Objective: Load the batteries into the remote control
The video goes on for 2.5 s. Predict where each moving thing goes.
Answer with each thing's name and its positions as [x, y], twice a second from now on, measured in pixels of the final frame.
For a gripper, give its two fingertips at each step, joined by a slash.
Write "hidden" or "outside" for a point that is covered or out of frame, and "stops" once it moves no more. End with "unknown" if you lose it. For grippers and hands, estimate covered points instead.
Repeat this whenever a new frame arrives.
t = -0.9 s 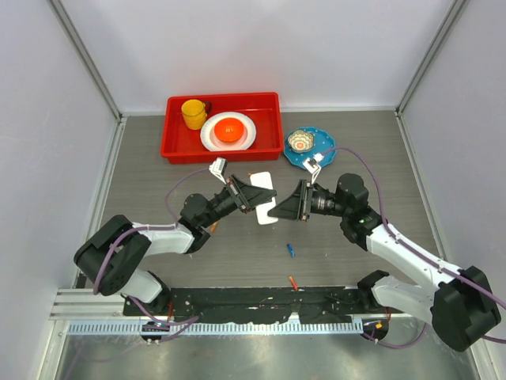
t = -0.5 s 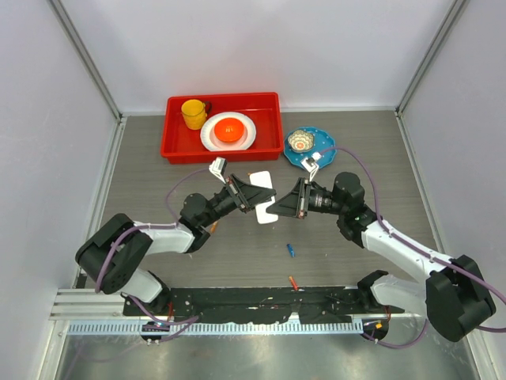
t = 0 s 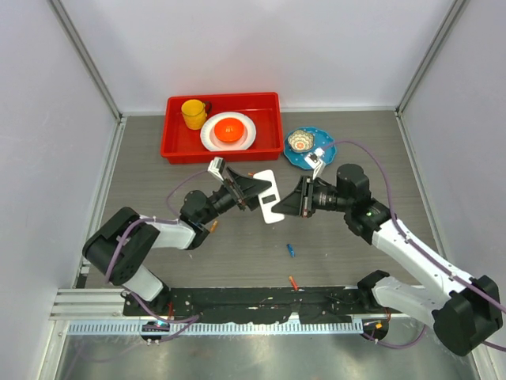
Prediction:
white and red remote control: [269, 196] [312, 194] [338, 194] [333, 195] stops
robot's left gripper: [271, 192]/[270, 182] [225, 187]/[226, 181] [214, 198]/[223, 193] [213, 202]/[223, 196] [211, 205]/[223, 198] [200, 212]/[222, 201]
robot's right gripper: [273, 208]/[275, 208] [333, 188]/[339, 188] [341, 200]/[346, 199] [330, 205]/[340, 201] [302, 198]/[324, 193] [305, 211]/[326, 210]

